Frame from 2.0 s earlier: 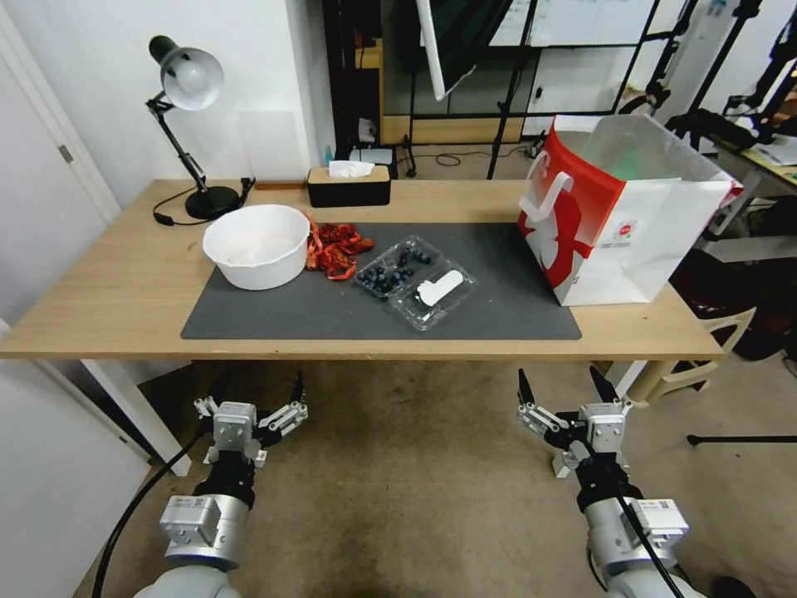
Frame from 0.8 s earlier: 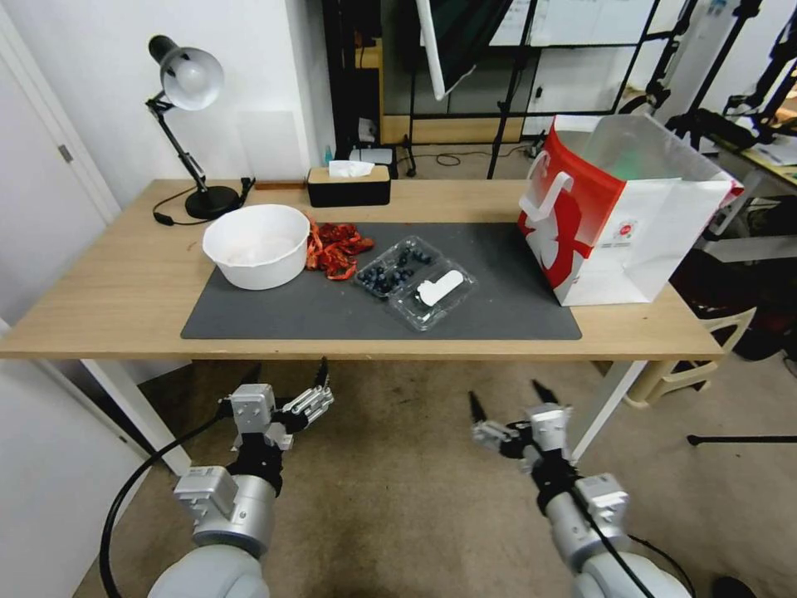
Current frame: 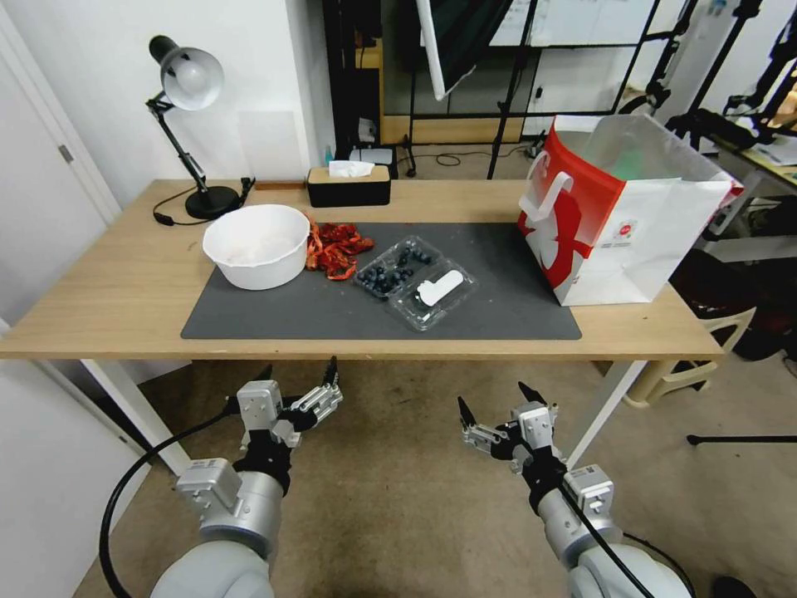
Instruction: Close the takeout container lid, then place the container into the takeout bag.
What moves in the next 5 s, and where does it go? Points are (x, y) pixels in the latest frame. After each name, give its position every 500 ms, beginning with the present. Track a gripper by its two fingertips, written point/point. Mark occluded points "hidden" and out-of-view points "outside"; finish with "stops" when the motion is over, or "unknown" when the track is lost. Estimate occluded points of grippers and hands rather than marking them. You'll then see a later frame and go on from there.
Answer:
robot's left gripper: (274, 366)/(334, 358) (273, 366)/(334, 358) (290, 362)/(346, 353) (348, 338)/(383, 316) (362, 322)/(389, 291) (374, 296)/(400, 264) (387, 296)/(413, 264) (383, 302)/(411, 272) (389, 302)/(417, 273) (397, 299)/(425, 269) (408, 297)/(435, 266)

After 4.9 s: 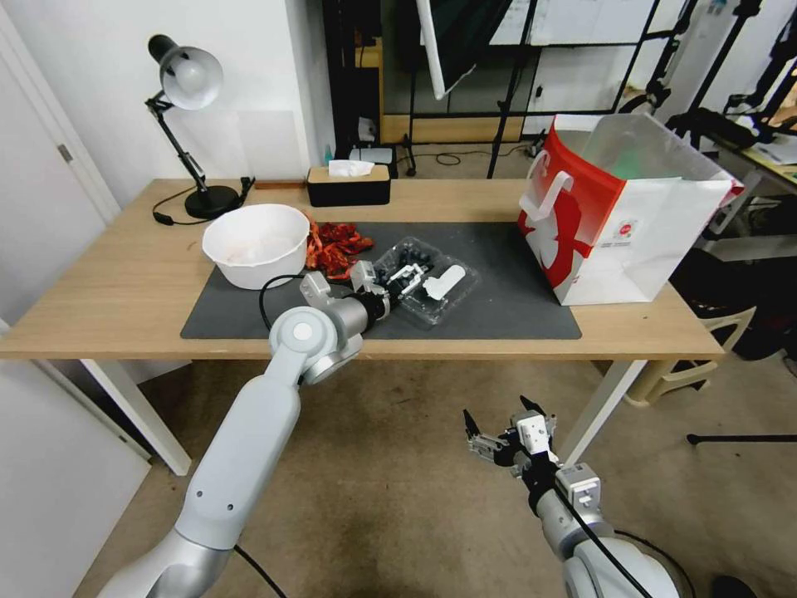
clear plastic container of blueberries: (420, 282) (428, 279) (438, 279) (447, 279) (451, 277) (449, 277) (438, 272) (436, 278) stops
robot's left gripper: (406, 297)/(433, 266) (424, 298)/(453, 268) (446, 302)/(478, 273) (457, 305)/(490, 276) (473, 304)/(508, 275) (468, 309)/(505, 283) (447, 306)/(482, 279) (453, 316)/(489, 289) (404, 317)/(447, 302) (326, 314)/(379, 327) (290, 331)/(345, 347)
robot's right gripper: (519, 398)/(465, 412) (519, 400)/(465, 414) (520, 402)/(465, 417) (520, 402)/(466, 416) (520, 403)/(465, 417) (519, 403)/(465, 417) (521, 399)/(467, 416) (522, 397)/(468, 415) (522, 392)/(467, 411) (531, 380)/(475, 398) (543, 370)/(486, 384)

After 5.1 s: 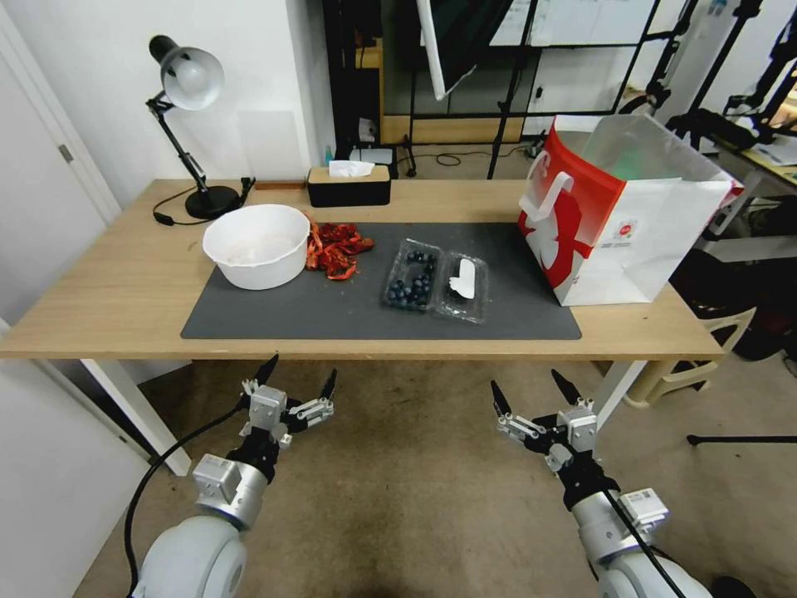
clear plastic container of blueberries: (436, 282) (436, 282) (436, 282) (436, 282) (436, 282) (435, 282) (435, 282) (435, 280) (435, 279) (431, 275) (423, 272)
robot's left gripper: (285, 342)/(340, 357) (284, 362)/(340, 375) (278, 362)/(333, 375) (273, 362)/(328, 374) (268, 363)/(324, 374) (274, 368)/(329, 378) (275, 368)/(330, 379) (276, 368)/(330, 379) (274, 368)/(329, 379) (274, 368)/(328, 379) (281, 370)/(335, 380)
robot's right gripper: (550, 369)/(493, 382) (547, 372)/(490, 384) (536, 355)/(483, 360) (506, 336)/(473, 319) (452, 330)/(438, 292) (447, 318)/(440, 274) (450, 321)/(444, 277) (457, 316)/(451, 272) (463, 311)/(457, 268) (480, 282)/(474, 239) (450, 250)/(435, 214)

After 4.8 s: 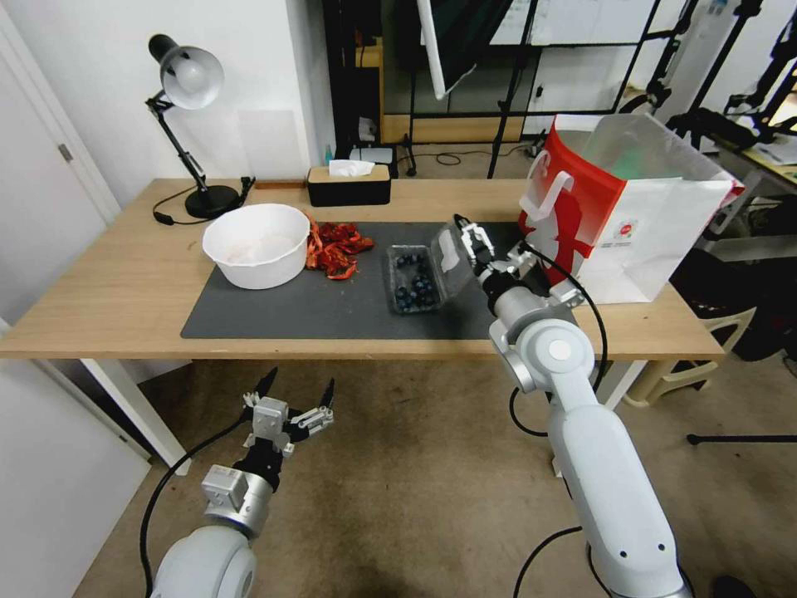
robot's left gripper: (277, 369)/(332, 379) (283, 372)/(338, 383) (286, 373)/(340, 384) (284, 361)/(339, 371) (298, 310)/(345, 305) (348, 283)/(382, 264) (375, 271)/(405, 246) (385, 278)/(416, 254) (384, 281)/(416, 259) (386, 285)/(420, 264) (394, 284)/(420, 269)
robot's right gripper: (472, 259)/(461, 219) (420, 260)/(402, 227) (412, 277)/(394, 242) (408, 271)/(398, 250) (412, 272)/(411, 272) (412, 279)/(412, 279) (411, 283)/(411, 283) stops

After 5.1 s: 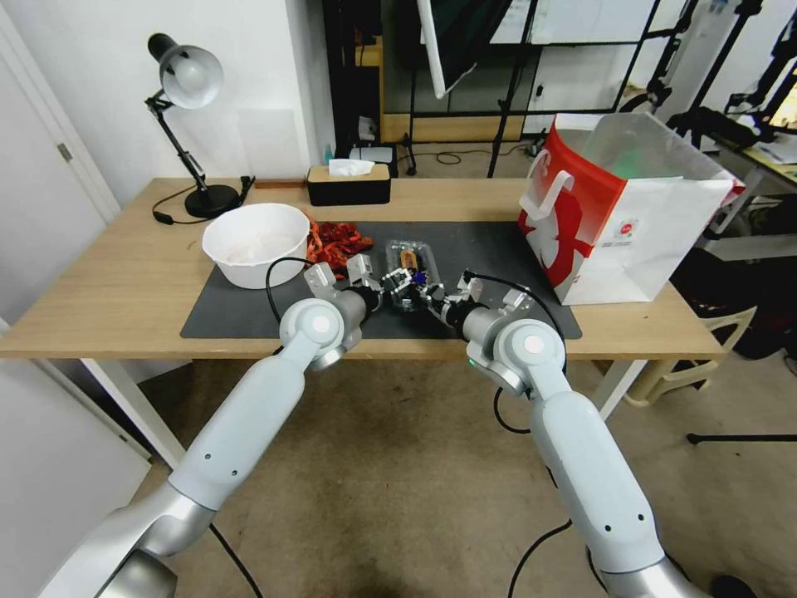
clear plastic container of blueberries: (413, 275) (416, 275) (418, 268) (417, 257) (415, 227) (451, 184) (511, 131) (570, 79) (598, 74) (611, 70) (634, 84)
robot's left gripper: (395, 282)/(415, 270) (403, 277)/(405, 275) (405, 270)/(405, 270) (408, 255)/(408, 254) (400, 222)/(400, 221) (443, 168)/(443, 168) (517, 92)/(517, 92) (564, 72)/(564, 72) (580, 82)/(580, 82) (588, 71)/(588, 71) (623, 86)/(623, 86)
robot's right gripper: (412, 287)/(412, 287) (411, 289)/(411, 289) (442, 282)/(441, 282) (507, 281)/(488, 281) (532, 326)/(484, 329) (542, 359)/(489, 362) (542, 365)/(488, 367) stops

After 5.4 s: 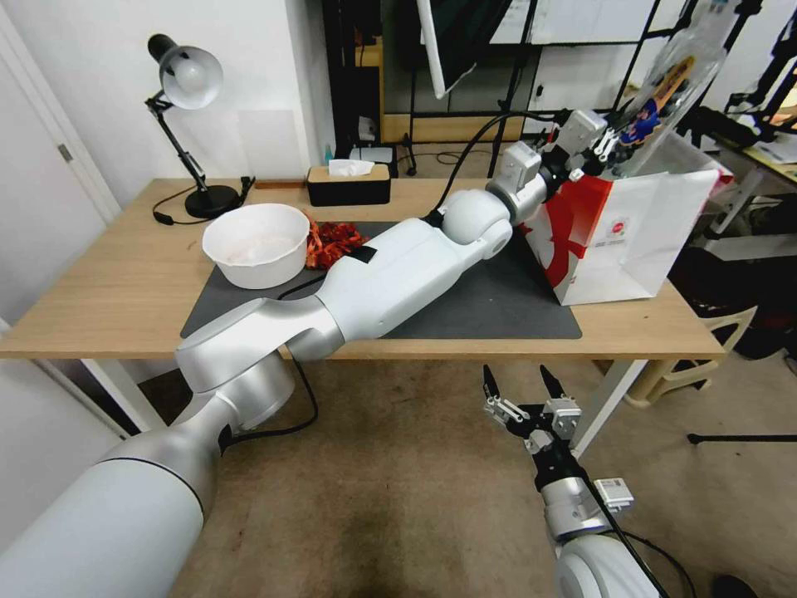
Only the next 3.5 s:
clear plastic container of blueberries: (659, 107) (681, 131) (614, 169) stops
robot's left gripper: (638, 109)/(638, 109) (632, 102)/(651, 117) (610, 89)/(658, 121) (606, 113)/(670, 145) (487, 173)/(539, 198) (362, 270)/(412, 290) (279, 327)/(335, 334) (254, 361)/(313, 361)

